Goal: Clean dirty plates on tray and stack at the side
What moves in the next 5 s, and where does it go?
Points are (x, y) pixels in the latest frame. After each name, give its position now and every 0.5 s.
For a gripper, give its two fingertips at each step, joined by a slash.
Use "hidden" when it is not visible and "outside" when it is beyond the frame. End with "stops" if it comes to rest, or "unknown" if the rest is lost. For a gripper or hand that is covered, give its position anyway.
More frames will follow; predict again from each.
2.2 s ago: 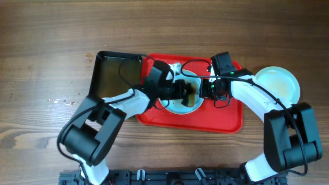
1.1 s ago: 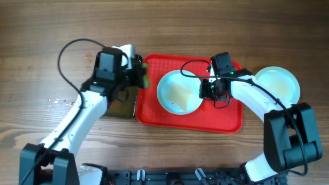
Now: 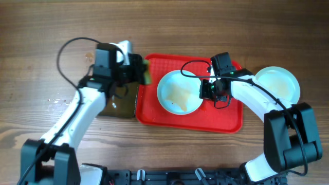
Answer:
green and yellow sponge: (146, 72) (181, 95) (173, 99) hidden (121, 94) (122, 95) (123, 96) (124, 97) (124, 97) (125, 93) (125, 92)
robot's left gripper: (145, 68)/(145, 68) (185, 92)/(185, 92) (167, 90)/(167, 90) (127, 69)/(127, 69) (122, 90)/(122, 90) (121, 83)/(127, 84) (118, 91)/(131, 91) (123, 93)/(132, 93) (129, 101)/(129, 101) (114, 92)/(137, 90) (114, 92)/(137, 90)

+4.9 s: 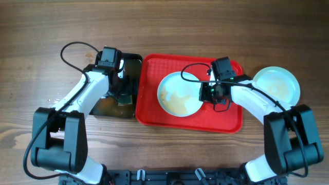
light blue plate: (180, 94) (194, 82) (208, 71) (226, 62) (257, 68) (282, 75) (276, 89) stops
robot's left gripper: (114, 92)/(137, 90) (114, 92)/(137, 90) (114, 92)/(137, 90) (114, 92)/(137, 90) (114, 92)/(137, 90) (114, 92)/(137, 90) (114, 91)/(137, 89) (110, 84)/(134, 79) (99, 96)/(125, 94) (94, 111)/(122, 109) (94, 112)/(122, 110)
robot's right gripper: (202, 97)/(202, 97) (208, 77)/(208, 77) (239, 67)/(239, 67) (237, 50)/(237, 50) (267, 69)/(267, 69) (300, 95)/(301, 95) (271, 78)/(288, 95) (223, 84)/(248, 86) (239, 94)/(269, 92) (239, 96)/(269, 95) (249, 96)/(283, 91)

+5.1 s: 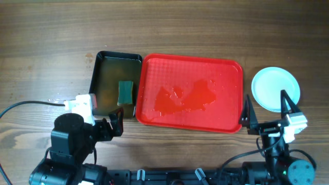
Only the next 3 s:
robot's left gripper: (94, 112)/(121, 110) (94, 112)/(122, 110) (94, 112)/(122, 110) (94, 112)/(121, 110) (92, 101)/(116, 100) (93, 98)/(119, 99) (93, 98)/(119, 99)
robot's right gripper: (247, 94)/(281, 89) (233, 93)/(262, 89) (230, 96)/(257, 92) stops

